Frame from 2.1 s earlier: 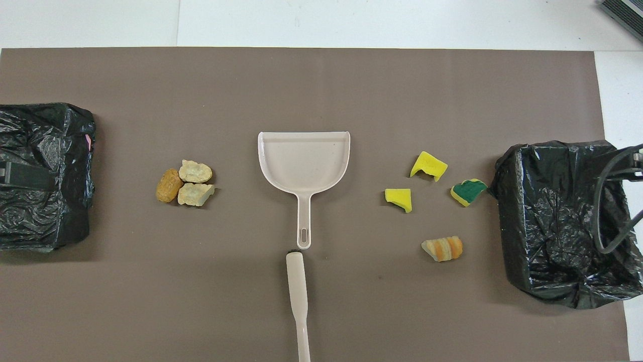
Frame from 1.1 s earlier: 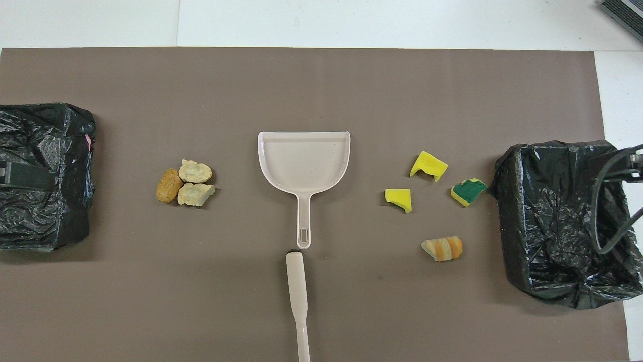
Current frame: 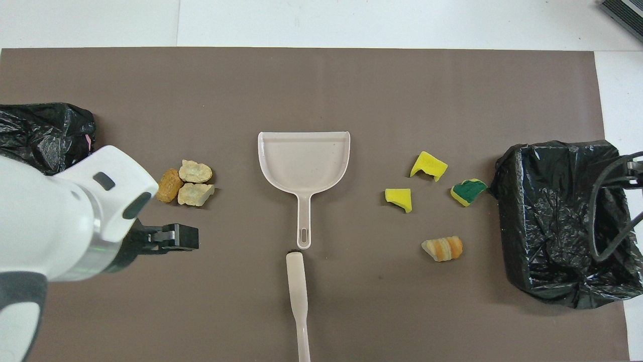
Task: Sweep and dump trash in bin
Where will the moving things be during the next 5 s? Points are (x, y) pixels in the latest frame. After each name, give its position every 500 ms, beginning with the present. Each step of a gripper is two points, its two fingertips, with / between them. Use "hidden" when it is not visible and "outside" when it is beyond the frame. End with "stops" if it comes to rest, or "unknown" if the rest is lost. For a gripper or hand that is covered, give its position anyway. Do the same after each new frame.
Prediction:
beige hand brush: (299, 311) (299, 311) (299, 311) (299, 311) (299, 311) (299, 311) (299, 311) (285, 302) (199, 261) (115, 195) (130, 185)
robot's left gripper: (194, 249)/(136, 256) (276, 330)/(224, 336) (293, 332)/(249, 339) (313, 321)/(273, 329) (317, 333)/(280, 338) (315, 333)/(285, 335) (305, 333)/(295, 333) (278, 313)/(267, 313) (207, 284)/(194, 285) (117, 220)/(105, 221) (132, 207)/(122, 207)
robot's right gripper: outside/(586, 184) outside/(585, 186) outside/(585, 187) outside/(585, 187) (604, 189)/(549, 188) (564, 178)/(513, 181) (554, 179)/(503, 182) (491, 171)/(443, 172) (396, 187)/(354, 182) (331, 218)/(291, 212) (320, 226)/(286, 222)

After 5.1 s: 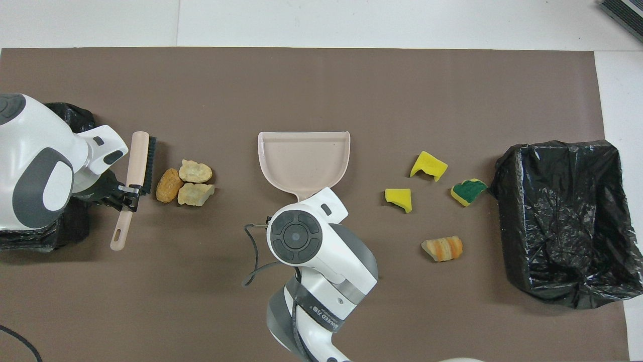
beige dustpan: (304, 169) (314, 162) (328, 150) (335, 164) (331, 177) (320, 180) (306, 181) (295, 188) (296, 191) (306, 204) (309, 207)
beige hand brush: (136, 184) (150, 192) (159, 199) (154, 200) (160, 202) (171, 208) (192, 214) (247, 223) (228, 213) (197, 200) (234, 216)
brown oval nugget: (169, 185) (175, 188) (187, 194) (187, 194) (187, 194) (194, 196) (212, 200) (277, 215) (282, 218) (294, 230) (297, 234)
pale lumpy nugget: (195, 172) (198, 172) (203, 171) (203, 171) (203, 171) (207, 170) (219, 168) (252, 172) (249, 188) (247, 189) (262, 197)
croissant piece with pale underside: (196, 194) (202, 194) (212, 195) (212, 195) (212, 195) (219, 195) (236, 196) (296, 186) (296, 188) (308, 200) (311, 203)
robot's left gripper: (134, 207)/(123, 207) (159, 220)/(148, 219) (163, 220)/(153, 221) (160, 220)/(150, 223) (160, 221)/(150, 222) (170, 232)/(160, 232) (205, 236)/(195, 236) (251, 248)/(242, 246) (230, 238)/(220, 237) (195, 222)/(185, 222) (228, 235)/(219, 234)
robot's right gripper: (316, 226)/(289, 223) (312, 226)/(299, 225) (357, 207)/(343, 211) (389, 196)/(379, 207) (394, 180)/(391, 194) (380, 181)/(378, 194) (364, 180)/(363, 193) (353, 185)/(352, 198) (353, 185)/(352, 198) (368, 199)/(368, 211) (372, 201)/(372, 214)

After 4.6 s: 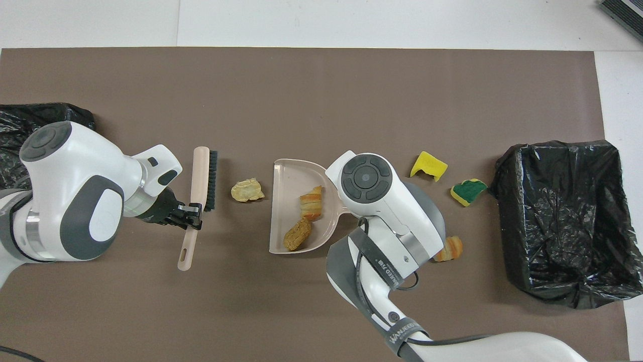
beige dustpan: (309, 207) (309, 207) (303, 197) (314, 184) (350, 176) (497, 177) (595, 202) (618, 208) (628, 210) (588, 189) (504, 159)
beige hand brush: (198, 202) (246, 220) (244, 215) (220, 203) (208, 198) (210, 199) (247, 233) (281, 263) (289, 276) (292, 283) (293, 286)
brown oval nugget: (297, 234) (297, 234) (292, 226) (302, 213) (337, 208) (490, 212) (598, 236) (598, 239) (558, 250) (543, 260) (542, 261)
pale lumpy nugget: (247, 189) (266, 199) (276, 203) (287, 193) (321, 187) (469, 193) (571, 218) (562, 225) (543, 209) hidden hidden
croissant piece with pale underside: (311, 203) (311, 203) (305, 194) (315, 182) (349, 174) (491, 174) (593, 196) (588, 203) (544, 226) (533, 232) hidden
robot's left gripper: (199, 224)/(189, 224) (241, 241)/(232, 240) (250, 244)/(240, 242) (208, 226)/(196, 224) (204, 224)/(193, 222) (207, 225)/(195, 223) (254, 254)/(242, 254) (291, 284)/(280, 284) (297, 299)/(286, 299) (302, 303)/(292, 304) (301, 305)/(288, 305)
robot's right gripper: (372, 201)/(371, 214) (372, 201)/(371, 214) (364, 194)/(362, 207) (391, 178)/(389, 192) (483, 161)/(483, 175) (598, 156)/(601, 171) outside outside outside outside (567, 189)/(558, 201)

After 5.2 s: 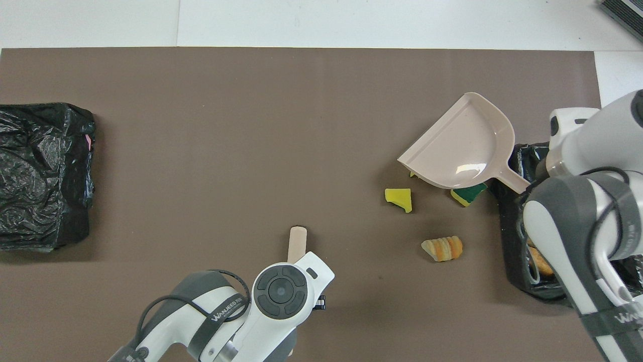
beige dustpan: (467, 148) (430, 129) (361, 125) (328, 125) (302, 124) stops
robot's left gripper: (303, 303)/(284, 303) (275, 235)/(234, 245) (208, 203)/(168, 211) (139, 189)/(98, 190) (98, 180)/(49, 177) (61, 199)/(4, 193) (53, 198)/outside (55, 186)/outside (91, 157)/(33, 158) (215, 119)/(169, 123) (293, 143)/(253, 143)
robot's right gripper: (524, 187)/(514, 197) (448, 182)/(435, 186) (372, 186)/(358, 186) (312, 184)/(299, 183) (311, 175)/(280, 171) (343, 171)/(304, 165) (397, 195)/(356, 194) (381, 236)/(342, 233) (323, 293)/(285, 282) (300, 315)/(274, 306) (292, 310)/(281, 306)

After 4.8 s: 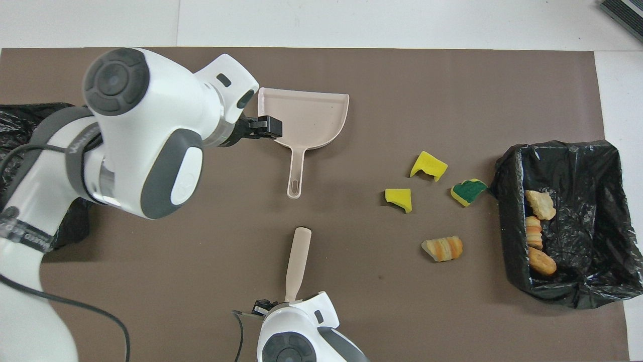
beige dustpan: (302, 125) (302, 125) (302, 125) (302, 125) (302, 125) (306, 120) (302, 133) (291, 165) (263, 177) (265, 189) (264, 196)
beige hand brush: (293, 286) (309, 282) (356, 276) (387, 272) (391, 271) (390, 271) (389, 269) (392, 265) stops
robot's left gripper: (278, 135)/(236, 137) (310, 159)/(272, 157) (310, 175)/(274, 172) (314, 175)/(278, 171) (308, 176)/(280, 172) (293, 174)/(280, 170) (259, 173)/(250, 163) (224, 183)/(221, 169) (189, 180)/(190, 166) (199, 190)/(200, 177) (193, 200)/(194, 187)
robot's right gripper: (297, 313)/(278, 306) (305, 306)/(295, 302) (362, 299)/(352, 294) (388, 294)/(377, 289) (391, 295)/(380, 291) (390, 294)/(380, 290) (389, 292)/(379, 289) (395, 287)/(384, 284) stops

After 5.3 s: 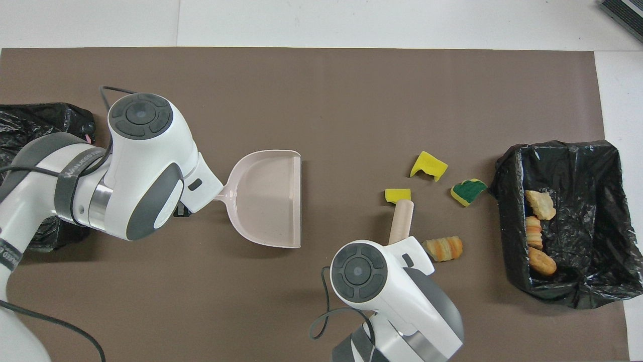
beige dustpan: (262, 198) (261, 202) (261, 203) (261, 202) (260, 202) (259, 201) (260, 201) (274, 197) (285, 197) stops
beige hand brush: (393, 262) (395, 255) (387, 240) (421, 221) (448, 213) (442, 212) (411, 215) (445, 217) (469, 229) (462, 259) (462, 279)
arched yellow sponge scrap: (429, 166) (429, 166) (429, 166) (429, 166) (429, 166) (414, 165) (383, 162) (374, 161) stops
small yellow sponge scrap: (399, 199) (399, 199) (399, 199) (399, 199) (399, 199) (399, 199) (388, 198) (382, 198) stops
green and yellow sponge scrap: (467, 191) (467, 191) (467, 191) (467, 191) hidden (444, 189) (422, 192) (413, 201) (415, 206) stops
robot's left gripper: (192, 201)/(194, 187) (193, 205)/(194, 191) (193, 205)/(194, 192) (192, 205)/(193, 192) (190, 205)/(191, 191) (190, 205)/(191, 191) (189, 205)/(190, 192) (208, 206)/(207, 193) (224, 214)/(223, 201) stops
robot's right gripper: (395, 286)/(384, 283) (399, 279)/(388, 276) (393, 263)/(382, 261) (423, 244)/(412, 242) (471, 230)/(460, 228) (450, 231)/(439, 230) (404, 236)/(394, 236) (453, 236)/(441, 234) (488, 242)/(476, 240) (463, 281)/(452, 277) (459, 315)/(448, 310)

